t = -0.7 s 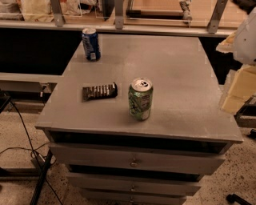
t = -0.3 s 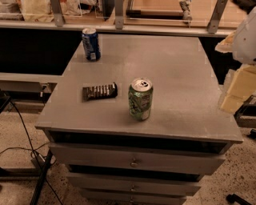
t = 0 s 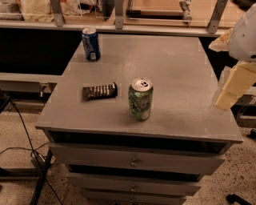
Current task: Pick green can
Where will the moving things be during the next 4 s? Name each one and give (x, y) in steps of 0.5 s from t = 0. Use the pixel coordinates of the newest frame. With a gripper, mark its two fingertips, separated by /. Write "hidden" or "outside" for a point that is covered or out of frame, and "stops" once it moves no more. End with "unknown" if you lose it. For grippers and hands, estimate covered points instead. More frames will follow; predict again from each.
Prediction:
green soda can: (140, 99) (140, 99) (140, 99) (140, 99) (140, 99) (140, 100) (140, 100) (138, 98) (137, 92)
robot gripper: (213, 110)/(209, 47) (171, 109)/(165, 49) (157, 110)/(151, 50) (154, 112)/(150, 55) (144, 119)/(146, 65) (140, 111)/(141, 73) (136, 103)/(137, 82) (135, 101)/(135, 79) (134, 95)/(133, 72)

